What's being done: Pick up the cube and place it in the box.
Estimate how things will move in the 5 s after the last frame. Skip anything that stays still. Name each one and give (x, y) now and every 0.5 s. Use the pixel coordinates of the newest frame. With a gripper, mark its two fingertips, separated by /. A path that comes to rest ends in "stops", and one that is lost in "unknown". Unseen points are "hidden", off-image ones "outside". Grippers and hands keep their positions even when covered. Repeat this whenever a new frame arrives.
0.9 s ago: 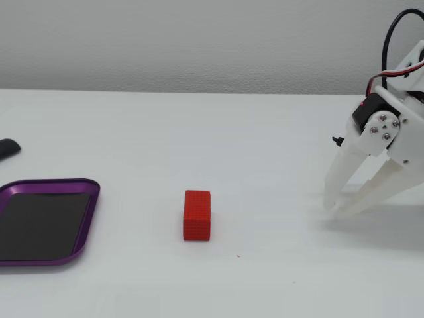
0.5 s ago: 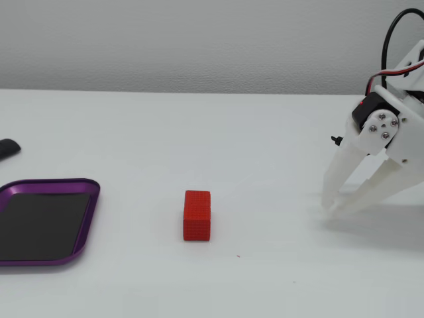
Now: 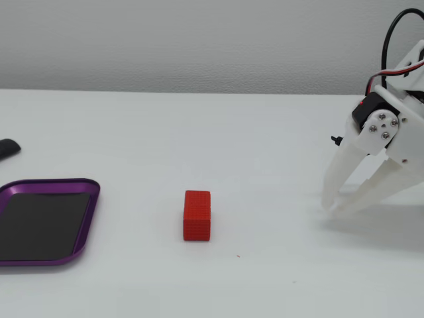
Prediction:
red block: (197, 215) (197, 215) (197, 215) (197, 215) (197, 215) (207, 200) (184, 134) (143, 118) (74, 146) (63, 199) (58, 220)
white robot gripper: (326, 208)/(333, 215) (297, 179)/(304, 187) (263, 142)/(311, 169) (178, 184)/(245, 197) (174, 217)/(239, 223) (189, 201)/(224, 205) (166, 131)/(200, 146) (129, 106)/(154, 135) (60, 133)/(84, 166) (55, 170)/(88, 197) (55, 154)/(115, 187)

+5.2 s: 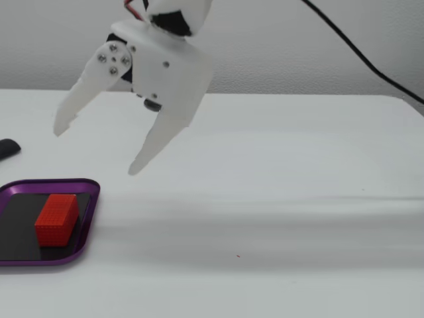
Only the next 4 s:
white robot gripper: (57, 134)/(131, 173) (158, 70)/(235, 113) (236, 81)/(297, 135) (278, 137)/(322, 180) (303, 182)/(334, 206) (323, 199)/(335, 211) (327, 201)/(335, 211) stops

